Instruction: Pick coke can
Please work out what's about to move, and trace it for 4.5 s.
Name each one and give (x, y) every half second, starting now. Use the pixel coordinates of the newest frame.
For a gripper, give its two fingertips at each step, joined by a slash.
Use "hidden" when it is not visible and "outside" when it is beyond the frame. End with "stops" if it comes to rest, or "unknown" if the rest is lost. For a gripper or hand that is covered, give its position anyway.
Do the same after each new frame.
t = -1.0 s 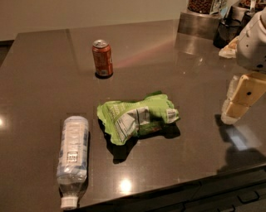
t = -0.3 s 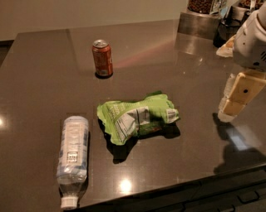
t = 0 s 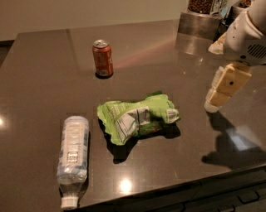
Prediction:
robot gripper: (209, 110)/(209, 50) (186, 93)/(195, 42) (163, 77)/(179, 34) (143, 72)/(164, 33) (126, 68)/(150, 32) (108, 66)/(133, 34) (98, 67)/(122, 36) (92, 65)/(112, 39) (89, 61)/(100, 48) (90, 58)/(100, 47)

